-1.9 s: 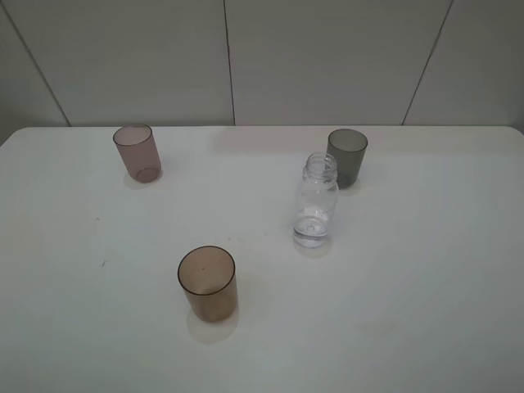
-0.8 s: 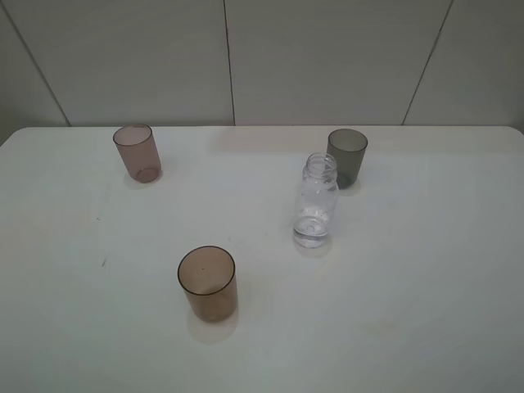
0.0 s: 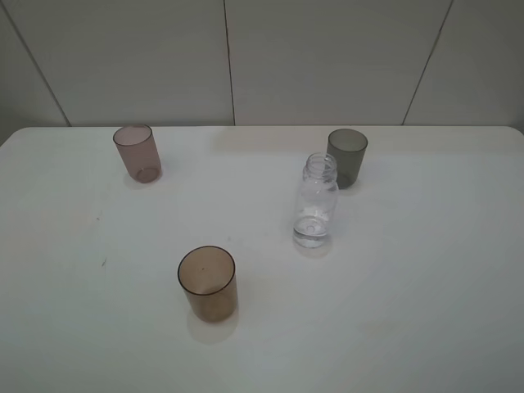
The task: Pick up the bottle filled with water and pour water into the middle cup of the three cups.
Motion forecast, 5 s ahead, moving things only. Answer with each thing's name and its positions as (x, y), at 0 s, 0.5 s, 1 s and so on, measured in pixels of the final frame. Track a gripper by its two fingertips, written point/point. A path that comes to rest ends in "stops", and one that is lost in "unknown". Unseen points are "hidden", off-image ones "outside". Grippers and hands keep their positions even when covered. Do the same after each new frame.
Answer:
black robot gripper: outside outside outside outside (337, 214)/(395, 183) (313, 220)/(368, 196) (296, 217)/(350, 200) (291, 207)/(345, 194) (287, 203)/(341, 192) (286, 202)/(337, 192) (288, 202)/(331, 193)

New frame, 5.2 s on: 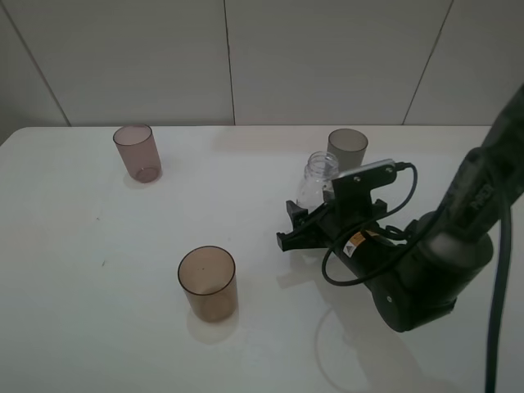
clear plastic bottle: (316, 201) (320, 203) (325, 210) (320, 212) (292, 204) (271, 195) (262, 187) (256, 187) (250, 191) (249, 192) (249, 185)
black robot gripper: (289, 202)/(329, 194) (294, 209)/(333, 197) (304, 230)/(342, 206) (304, 241)/(338, 205) (284, 232)/(304, 185) (270, 221)/(278, 170) (262, 209)/(261, 161) (256, 206)/(248, 159) (251, 207)/(237, 163) (253, 204)/(233, 165) (253, 195)/(231, 157)

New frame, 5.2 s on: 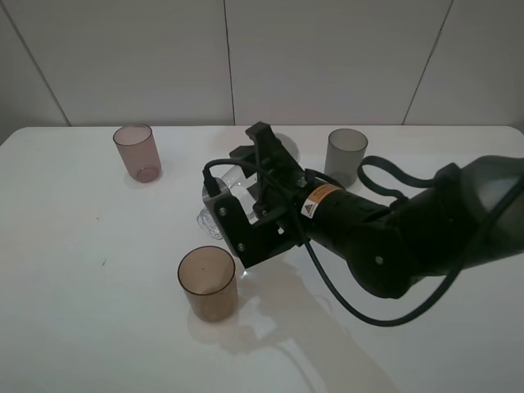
clear plastic bottle: (249, 183) (249, 178) (248, 176) (247, 174) (244, 172) (238, 173) (233, 173) (238, 179) (243, 185) (243, 181) (242, 186)
black robot gripper: (253, 192)/(230, 154) (253, 186)/(229, 151) (253, 182)/(226, 148) (252, 178)/(223, 146) (250, 174)/(218, 144) (246, 171)/(211, 145) (242, 170)/(205, 146) (246, 174)/(207, 152) (251, 179)/(212, 159) (248, 181)/(215, 152) (247, 197)/(237, 150)

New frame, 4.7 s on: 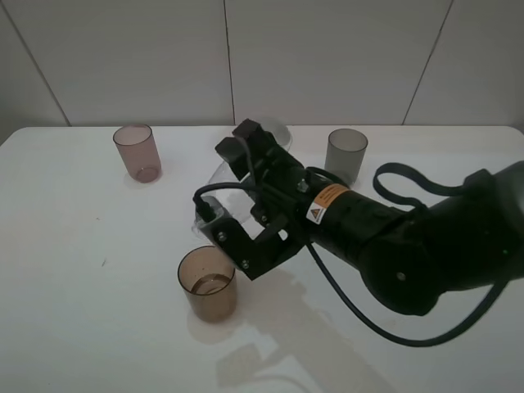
clear plastic bottle: (243, 178) (246, 180) (263, 154) (273, 172) (282, 190) (289, 196) (292, 199) stops
black robot gripper: (245, 181)/(217, 147) (247, 196)/(250, 149) (246, 178)/(282, 149) (252, 193)/(288, 167) (257, 207)/(294, 185) (256, 199)/(299, 172) (263, 163)/(313, 134) (338, 116)/(377, 87) (470, 103)/(509, 73) outside outside

